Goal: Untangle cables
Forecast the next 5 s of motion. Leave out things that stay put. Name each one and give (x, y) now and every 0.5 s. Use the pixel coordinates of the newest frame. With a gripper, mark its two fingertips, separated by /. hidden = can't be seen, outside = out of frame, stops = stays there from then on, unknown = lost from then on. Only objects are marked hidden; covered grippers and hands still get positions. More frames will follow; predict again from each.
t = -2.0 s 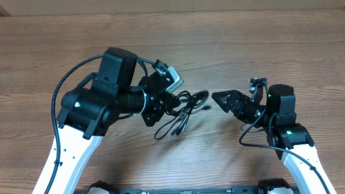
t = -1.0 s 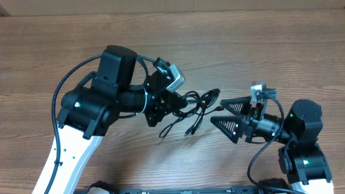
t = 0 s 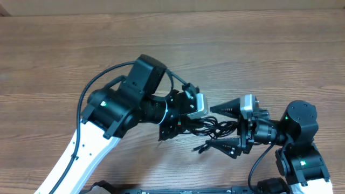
tangled black cable bundle: (208, 129) (198, 128) (206, 121) (212, 112) (215, 109) (217, 107) (214, 108) (213, 109) (215, 109) (218, 112) (217, 103)
robot's left gripper: (202, 125)/(202, 125) (212, 119)/(212, 119) (215, 119)/(215, 120) (220, 80)/(220, 80) (197, 66)/(197, 67) (199, 85)/(210, 97) (195, 81)/(208, 95) (211, 88)/(212, 90) (220, 86)/(220, 86) (199, 55)/(200, 56) (185, 77)/(196, 87)
robot's right gripper: (207, 141)/(210, 111) (208, 130)/(208, 129) (211, 117)/(211, 117) (220, 112)/(220, 112) (223, 110)/(223, 110) (221, 100)/(221, 100) (214, 104)/(214, 104) (214, 104)/(214, 104) (216, 106)/(216, 106) (217, 111)/(217, 111) (217, 103)/(217, 103)

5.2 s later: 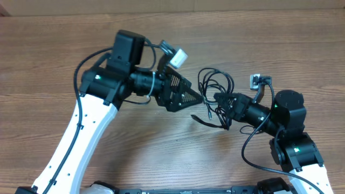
tangled black cable bundle: (217, 100) (214, 101) (211, 103) (212, 106) (214, 108) (215, 104) (216, 97) (216, 92) (214, 93) (213, 95) (213, 105)
robot's left gripper: (191, 86)/(203, 100) (197, 85)/(213, 102) (206, 87)/(208, 90) (215, 76)/(215, 76) (189, 53)/(200, 59) (177, 75)/(196, 81) (196, 77)/(216, 89) (195, 75)/(215, 87) (203, 78)/(208, 81) (207, 81)/(208, 81) (219, 64)/(219, 64)
robot's right gripper: (216, 97)/(216, 97) (210, 99)/(210, 99) (210, 100)/(210, 100) (211, 105)/(211, 105) (211, 111)/(211, 111) (220, 95)/(220, 95) (216, 91)/(216, 91) (213, 91)/(213, 91) (212, 93)/(212, 93) (212, 94)/(212, 94) (210, 110)/(210, 110)

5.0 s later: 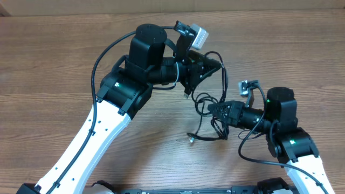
tangled black cable bundle: (213, 105) (210, 107) (210, 100) (209, 93) (207, 90) (209, 99) (210, 103) (208, 104) (209, 103) (205, 99) (202, 98)
robot's left gripper: (219, 64)/(219, 64) (166, 54)/(176, 57) (156, 76)/(180, 79) (176, 83)/(199, 88) (186, 78)/(190, 78) (194, 69)/(194, 69) (175, 53)/(175, 53) (144, 52)/(144, 52) (126, 73)/(148, 59) (161, 83)/(178, 84) (192, 88)/(203, 97)
robot's right gripper: (210, 110)/(210, 110) (209, 112)/(209, 112) (211, 103)/(211, 103) (209, 93)/(209, 93) (206, 94)/(206, 94) (207, 108)/(207, 108) (214, 114)/(214, 114) (215, 114)/(215, 114) (212, 112)/(212, 112) (204, 97)/(204, 97) (203, 98)/(203, 98)

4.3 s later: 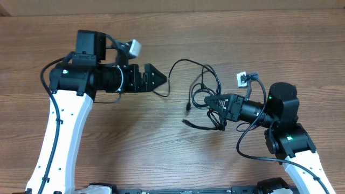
tangled black cable bundle: (206, 100) (203, 99) (200, 98) (197, 97) (195, 96) (192, 95) (191, 97) (193, 98) (194, 100) (198, 97) (200, 94)
robot's left gripper: (146, 82)/(166, 79) (185, 86)/(198, 94) (197, 91)/(197, 92) (192, 84)/(192, 85) (190, 70)/(191, 70) (192, 62)/(192, 62) (200, 64)/(200, 64) (181, 74)/(188, 75) (144, 86)/(169, 87) (166, 83)/(189, 86) (172, 77)/(192, 82)
robot's right gripper: (206, 100)/(206, 100) (204, 97)/(204, 97) (203, 99)/(203, 99) (203, 103)/(203, 100) (204, 121)/(201, 108) (205, 126)/(200, 111) (199, 133)/(195, 119) (196, 125)/(196, 125) (195, 116)/(195, 116) (199, 94)/(199, 94) (197, 103)/(197, 102)

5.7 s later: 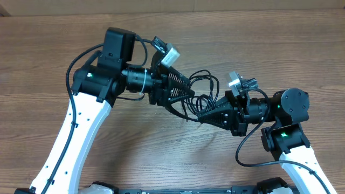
tangled black cable bundle: (198, 99) (199, 96) (198, 103) (195, 107) (190, 107) (180, 103) (173, 107) (173, 110) (176, 109) (177, 106) (177, 104)
robot's left gripper: (190, 83)/(194, 93) (191, 77)/(190, 102) (203, 90)/(197, 113) (207, 100)/(203, 115) (205, 105)/(205, 106) (189, 87)/(189, 87) (176, 91)/(176, 91) (182, 92)/(182, 92) (188, 90)/(188, 90) (186, 85)/(186, 85) (188, 86)/(188, 86)
robot's right gripper: (198, 115)/(198, 115) (200, 112)/(200, 111) (197, 123)/(197, 122) (198, 124)/(197, 123) (201, 133)/(194, 115) (193, 120)/(189, 108) (189, 102)/(193, 96) (189, 101)/(194, 91) (189, 102)/(193, 91) (189, 104)/(194, 96) (185, 120)/(184, 101)

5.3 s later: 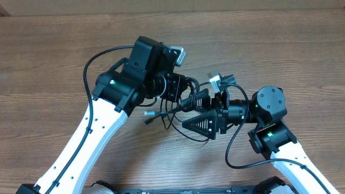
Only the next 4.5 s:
tangled black cable bundle: (177, 103) (174, 98) (172, 94) (175, 98) (184, 108) (186, 110) (183, 111) stops
robot's left gripper: (185, 85)/(185, 85) (173, 79)/(174, 79) (159, 68)/(159, 68) (167, 80)/(167, 80) (190, 97)/(190, 97) (191, 98)/(191, 98) (175, 95)/(177, 99) (180, 92)/(188, 102) (182, 91)/(190, 104) (188, 95)/(194, 109)
robot's right gripper: (183, 124)/(181, 105) (177, 127)/(176, 108) (176, 137)/(176, 124) (178, 123)/(193, 121) (183, 109)/(201, 110) (197, 110)/(219, 115) (200, 110)/(222, 115) (221, 113)/(243, 126) stops

